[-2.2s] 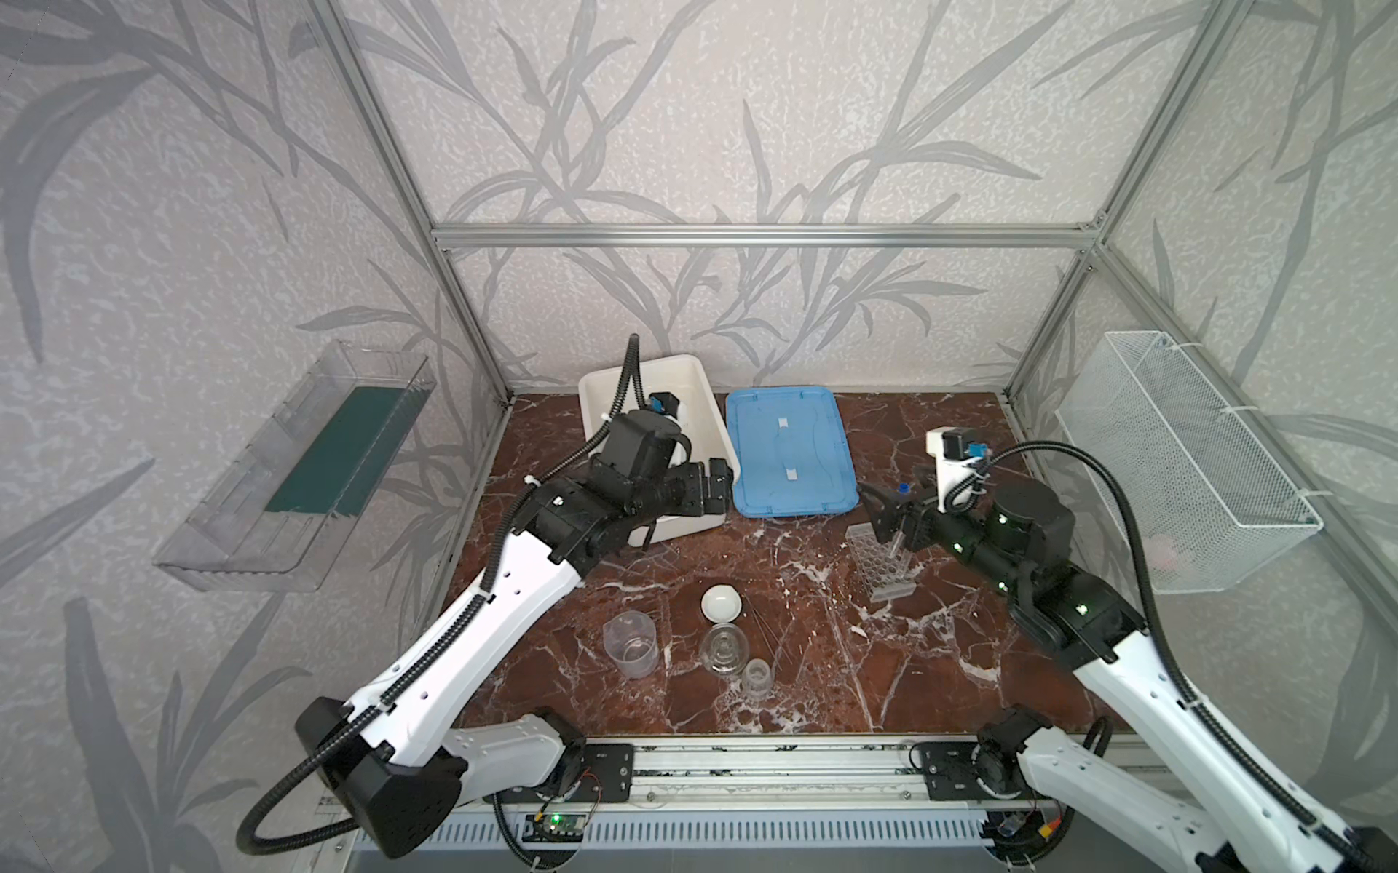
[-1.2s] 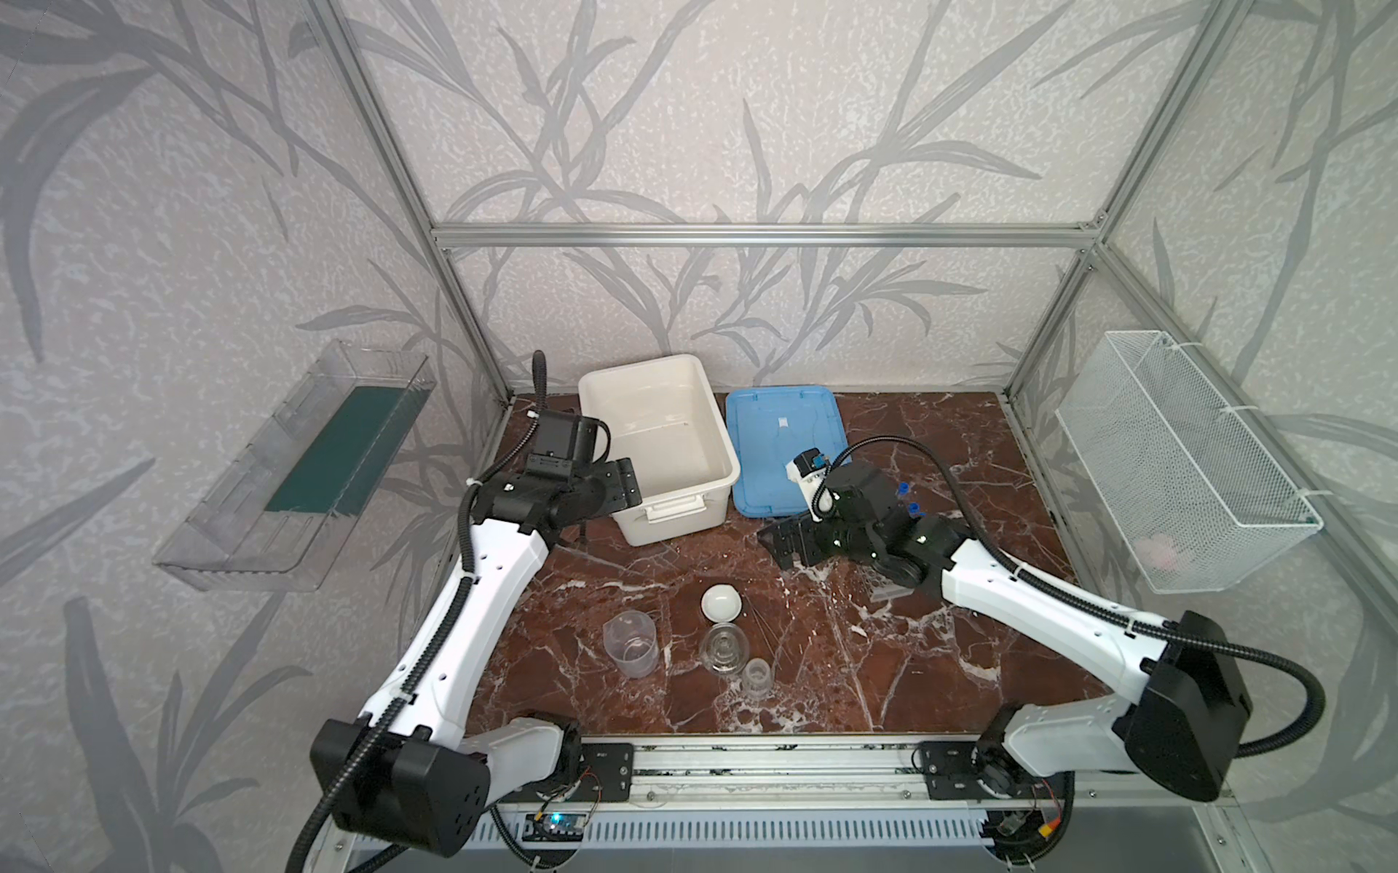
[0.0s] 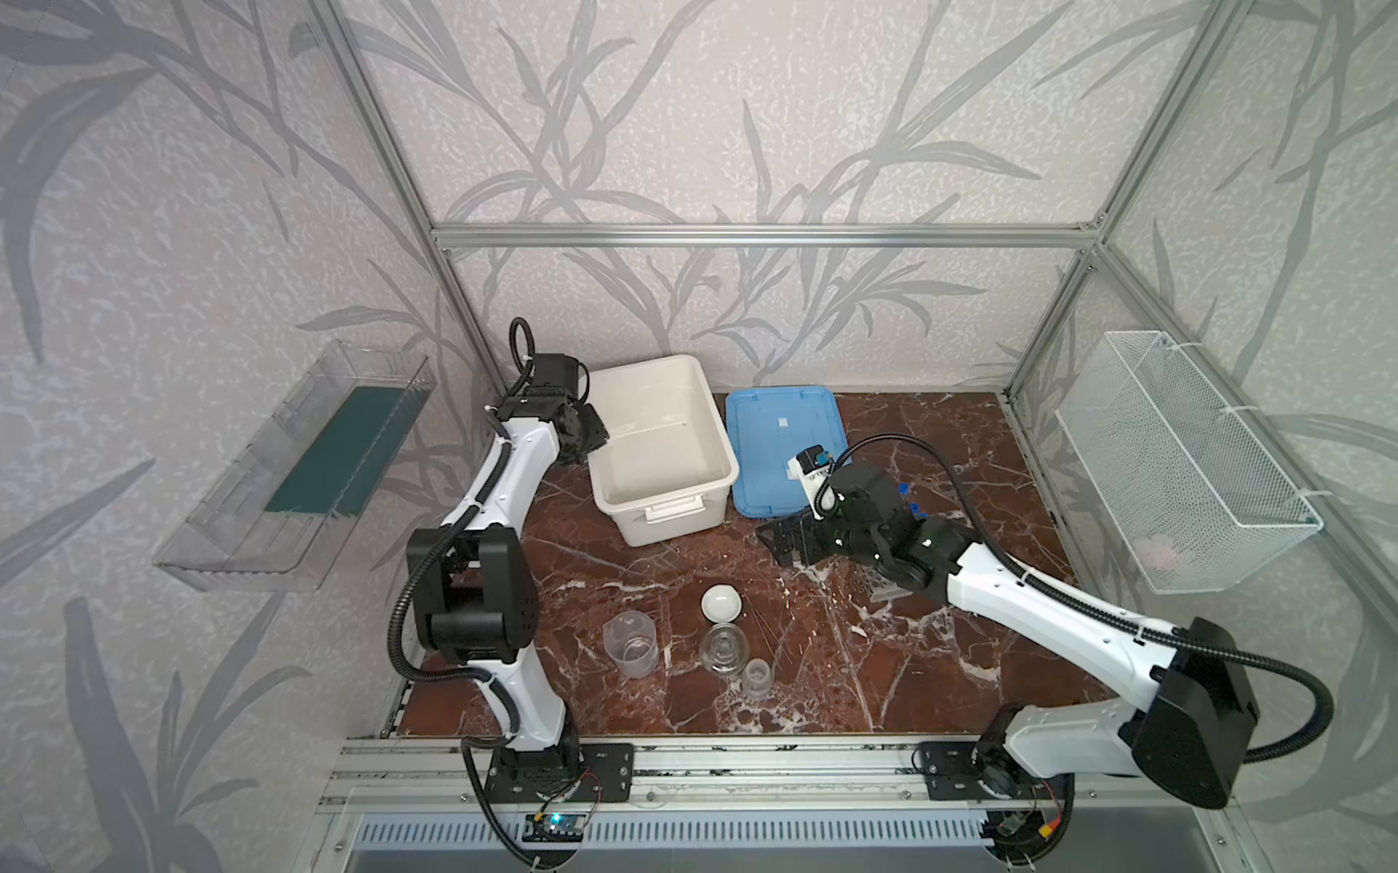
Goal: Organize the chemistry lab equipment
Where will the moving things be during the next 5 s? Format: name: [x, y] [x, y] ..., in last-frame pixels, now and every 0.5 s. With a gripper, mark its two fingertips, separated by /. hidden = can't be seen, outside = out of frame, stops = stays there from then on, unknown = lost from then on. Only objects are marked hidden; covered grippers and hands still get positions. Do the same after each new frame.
white plastic bin: [657, 447] [654, 444] [642, 458] [619, 464] [622, 455] [625, 474] [625, 474] [625, 474] [625, 474] [622, 478] [606, 486]
robot's left gripper: [576, 448]/[594, 437] [587, 461]/[595, 455] [591, 484]/[596, 478] [585, 506]/[588, 500] [597, 505]/[600, 498] [589, 511]/[593, 500] [586, 523]/[602, 485] [565, 525]/[586, 482] [567, 519]/[583, 484] [579, 526]/[589, 502] [583, 529]/[585, 522]

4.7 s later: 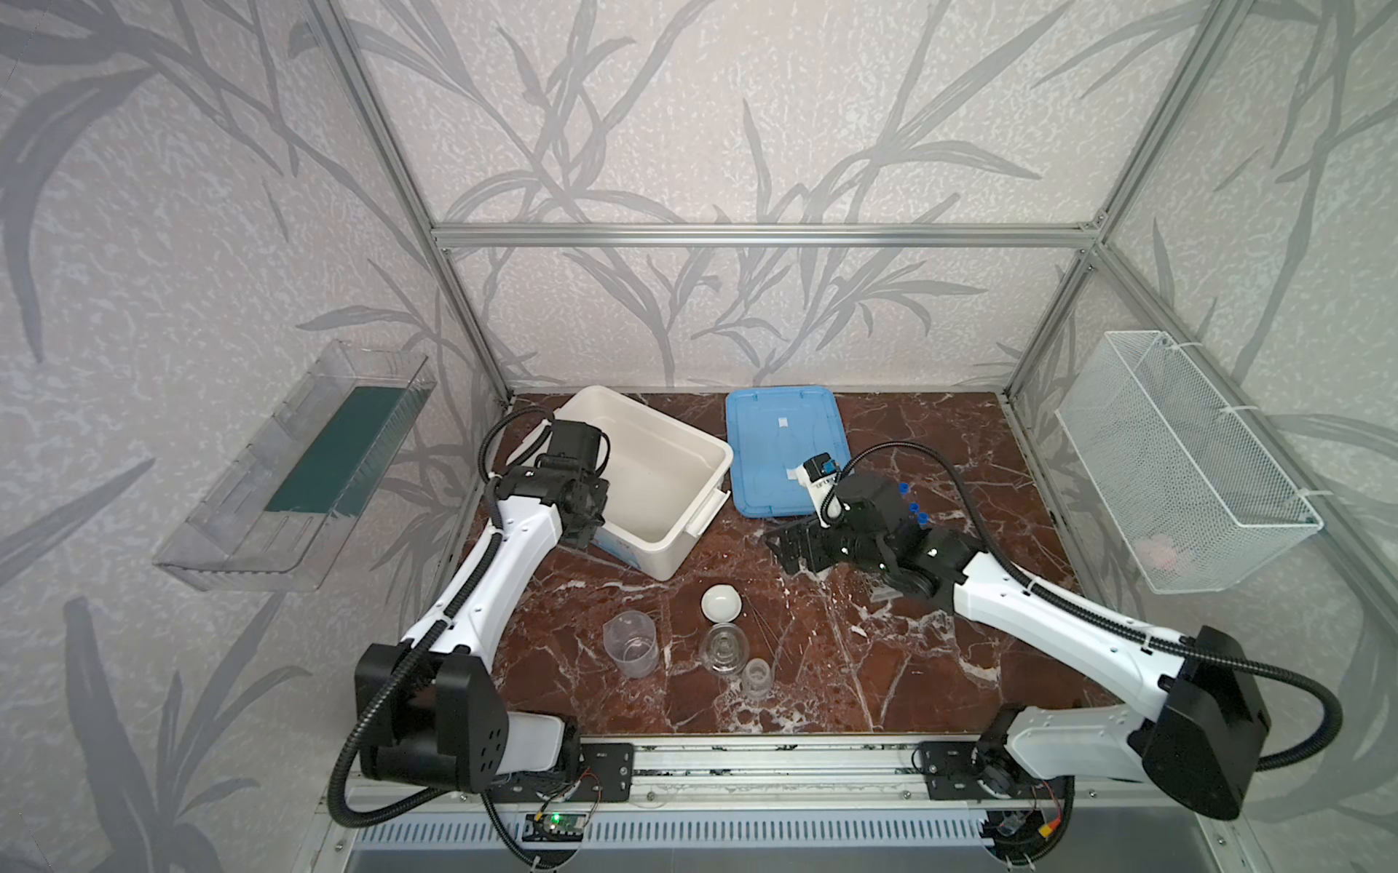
robot's left gripper: [584, 522]/[588, 509] [587, 533]/[588, 525] [614, 540]/[616, 515] [648, 537]/[653, 512] [684, 526]/[692, 504] [669, 512]/[701, 465] [619, 579]/[666, 532] [593, 659]/[649, 614] [612, 662]/[660, 614] [613, 668]/[660, 621] [610, 663]/[649, 626]
robot's right gripper: [765, 538]/[812, 518] [767, 541]/[814, 521] [770, 542]/[817, 522] [770, 544]/[817, 523] [770, 544]/[817, 523] [773, 543]/[821, 522] [786, 549]/[833, 523] [790, 562]/[836, 534] stops

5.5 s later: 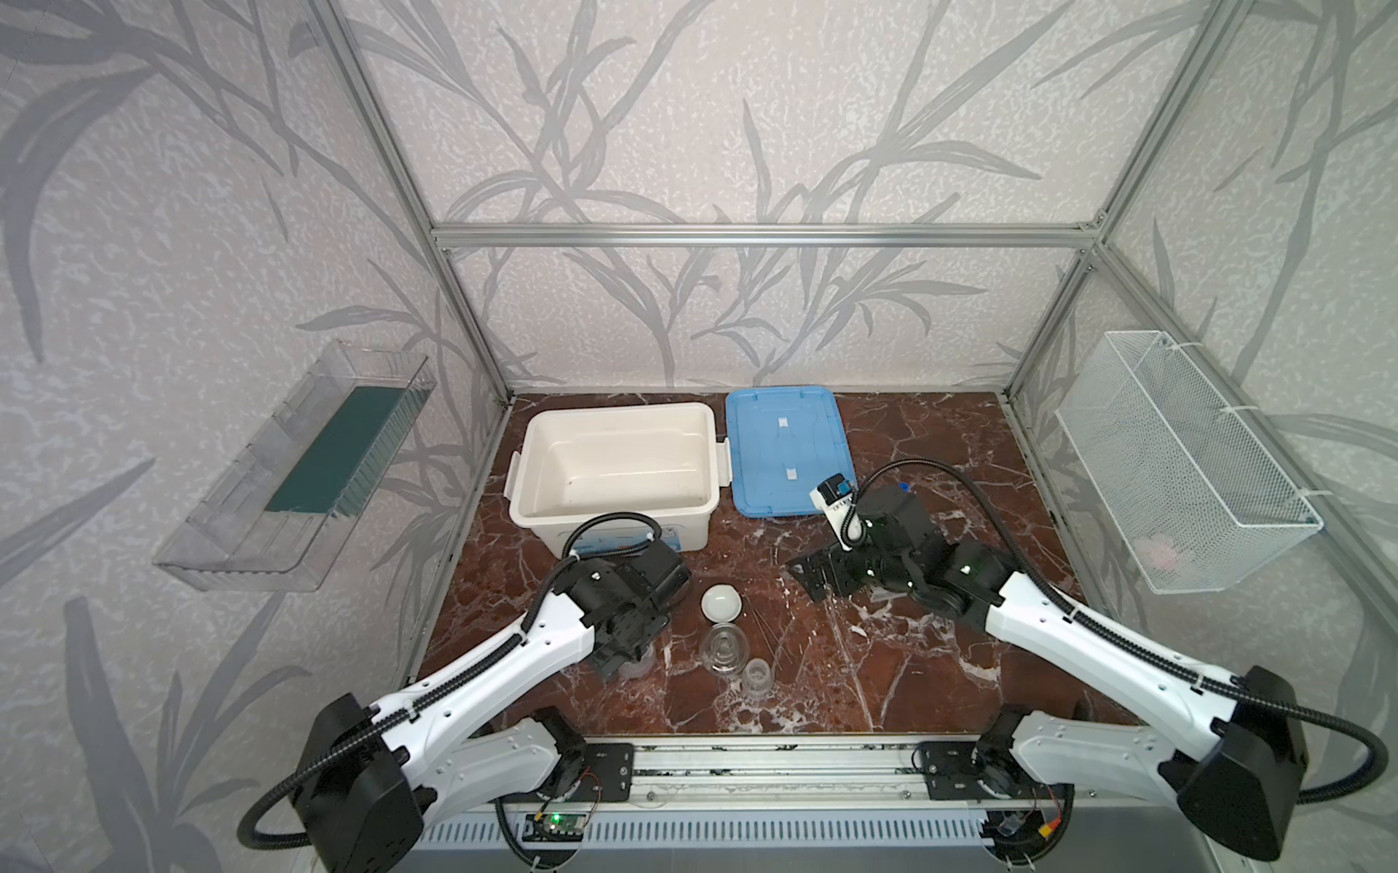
translucent plastic beaker: [631, 642] [636, 585] [623, 496] [592, 443] hidden hidden hidden hidden [572, 474] stops
robot's left gripper: [611, 658]/[646, 625] [619, 608]/[656, 577] [595, 495]/[636, 464] [552, 465]/[585, 438] [564, 465]/[595, 446] [559, 468]/[591, 452] [565, 473]/[598, 456] [560, 475]/[601, 454] [556, 474]/[602, 451] [550, 441]/[600, 415] [577, 415]/[628, 388]
robot's right gripper: [787, 567]/[833, 540] [784, 563]/[829, 536] [744, 521]/[789, 493] [666, 487]/[712, 462] [638, 502]/[683, 478] [641, 507]/[685, 481] [647, 517]/[690, 491] [647, 517]/[690, 491] [648, 517]/[691, 490] [657, 500]/[702, 470] [721, 505]/[769, 470]

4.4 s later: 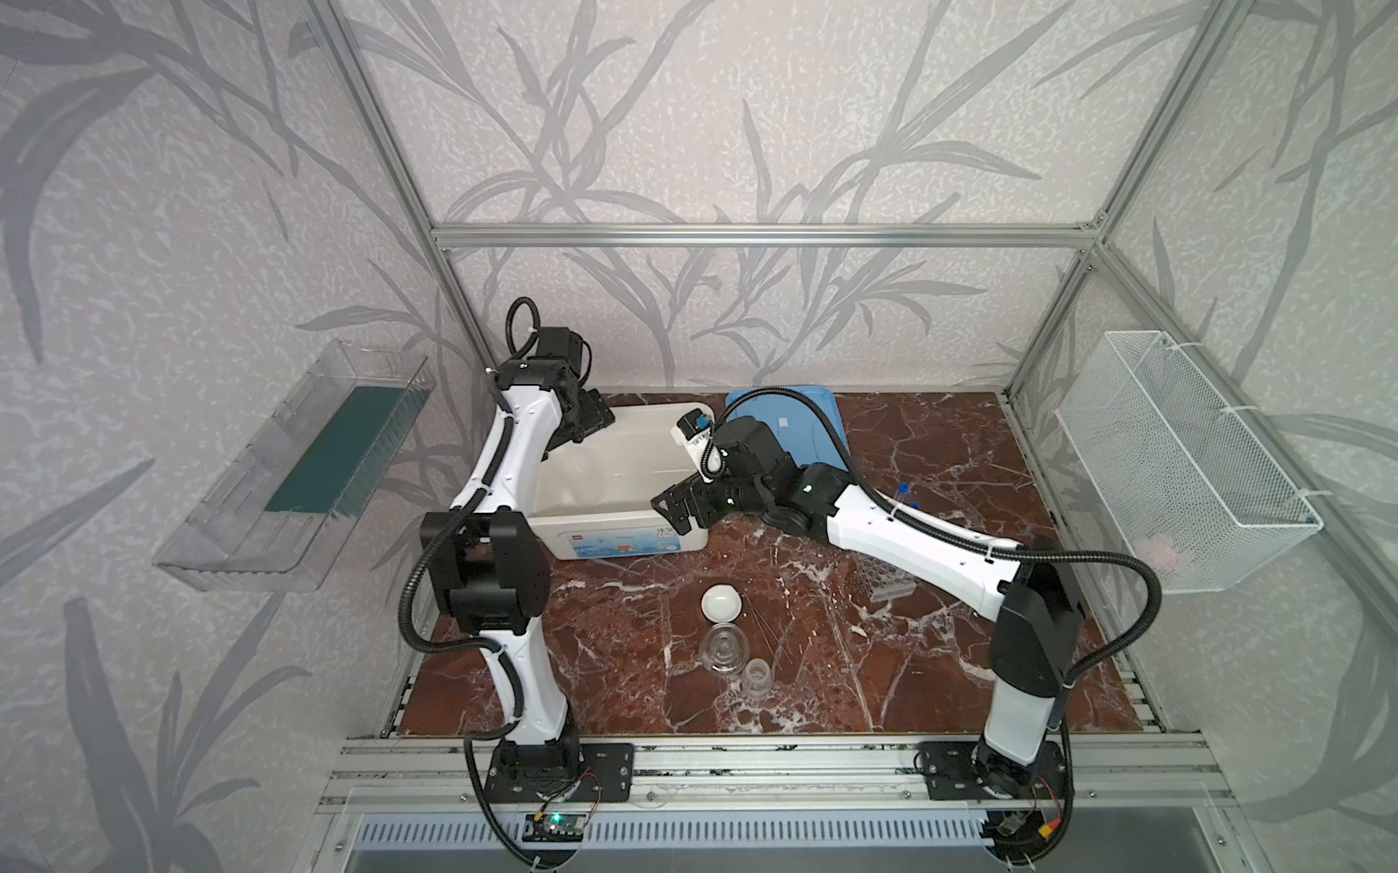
robot's left gripper: [549, 450]/[598, 423] [569, 413]/[621, 387] [615, 437]/[660, 414] [675, 553]/[731, 563] [691, 631]/[739, 647] [696, 638]/[745, 652] [696, 643]/[743, 654] [689, 640]/[737, 649] stops
robot's right gripper: [652, 504]/[697, 475] [704, 498]/[753, 464] [773, 551]/[819, 514] [789, 602]/[830, 563] [789, 606]/[830, 569] stops

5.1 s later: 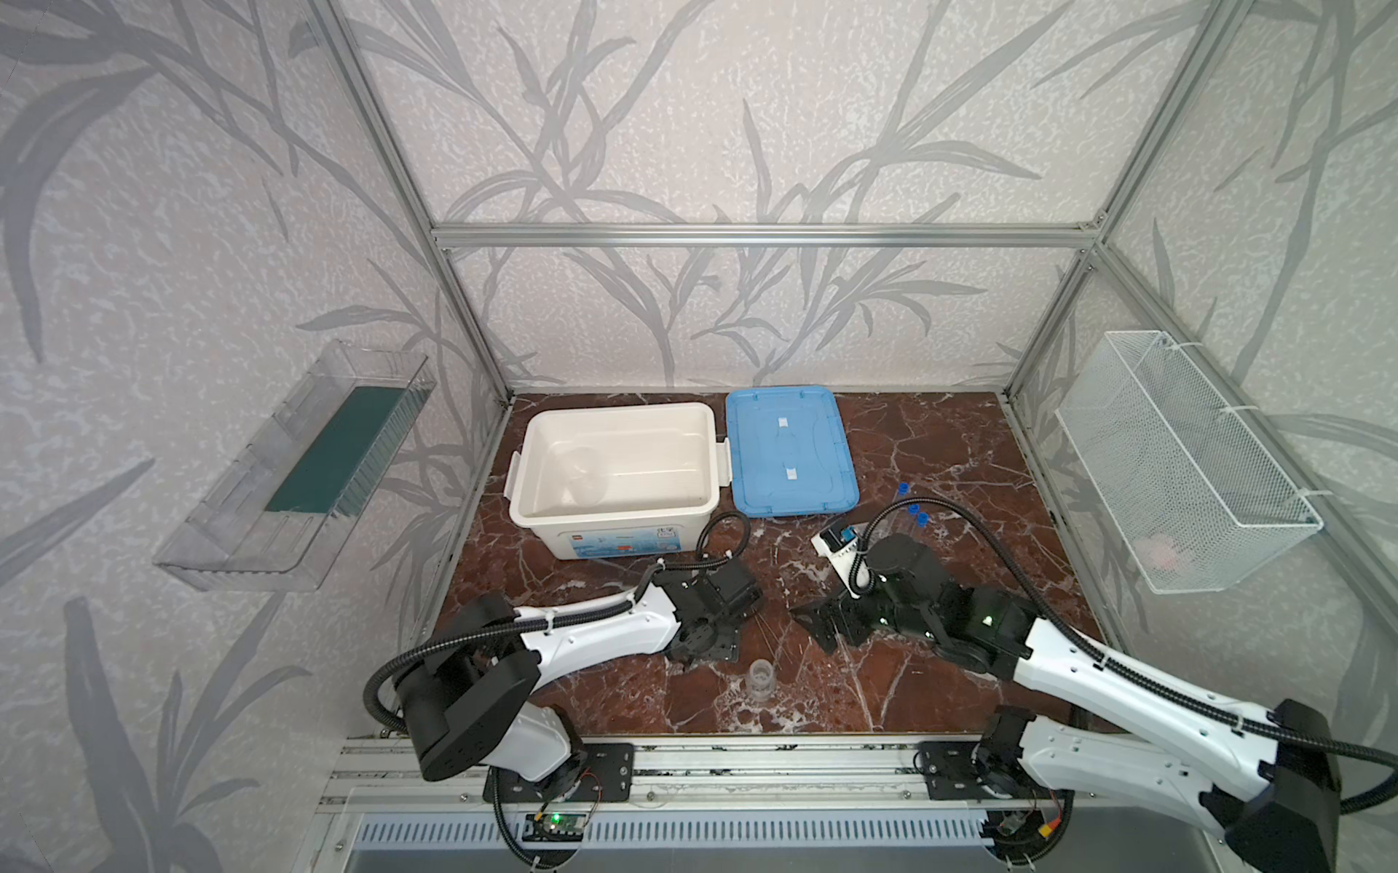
wide glass vessel: hidden hidden hidden [616, 474] [612, 493] hidden hidden hidden hidden hidden [614, 509]
robot's left gripper: [684, 641]/[727, 644] [677, 623]/[723, 626] [648, 519]/[698, 516] [597, 472]/[641, 462] [593, 502]/[634, 490] [595, 521]/[635, 510] [595, 531]/[633, 519] [596, 533]/[634, 520] [596, 533]/[635, 520] [590, 527]/[639, 510] [587, 479]/[640, 460]
robot's right gripper: [793, 613]/[835, 577] [789, 610]/[831, 573] [757, 568]/[798, 527] [693, 510]/[735, 474] [670, 505]/[713, 476] [662, 504]/[705, 477] [661, 508]/[703, 481] [661, 508]/[703, 481] [661, 508]/[704, 482] [661, 508]/[704, 482] [677, 512]/[720, 482]

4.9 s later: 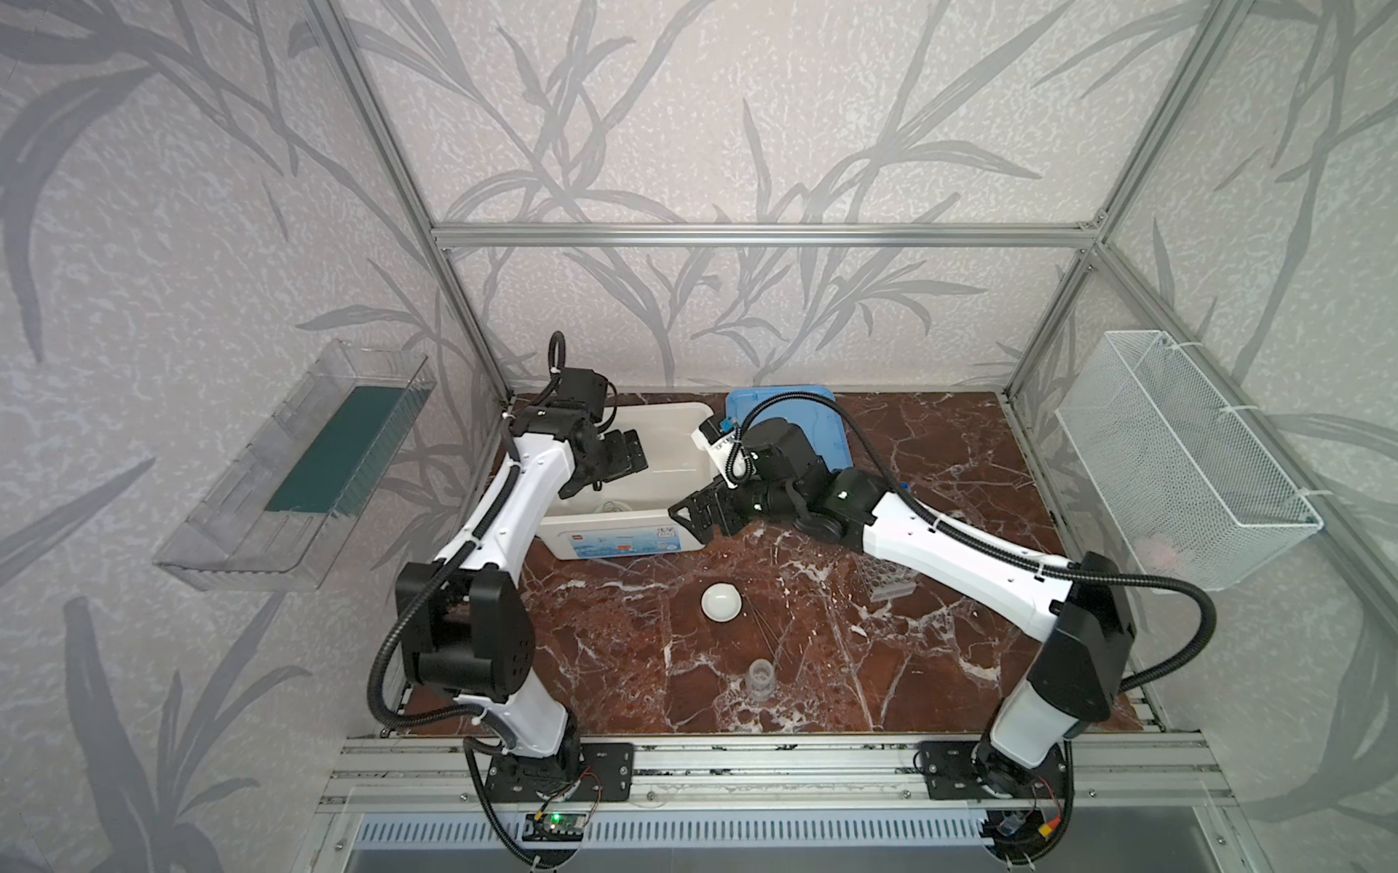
robot's left gripper: [586, 483]/[638, 464] [633, 467]/[690, 461] [701, 555]/[751, 570] [737, 632]/[783, 656] [742, 657]/[784, 682] [737, 669]/[774, 690] [744, 668]/[774, 684] [740, 665]/[766, 678] [732, 619]/[759, 630] [672, 481]/[702, 483] [655, 464]/[680, 463]
robot's right gripper: [671, 511]/[714, 483] [747, 543]/[791, 508] [815, 585]/[855, 560] [824, 596]/[865, 577] [831, 597]/[874, 579] [832, 597]/[875, 580] [832, 597]/[875, 579] [831, 598]/[875, 581] [826, 594]/[869, 575] [775, 524]/[816, 503] [734, 490]/[774, 471]

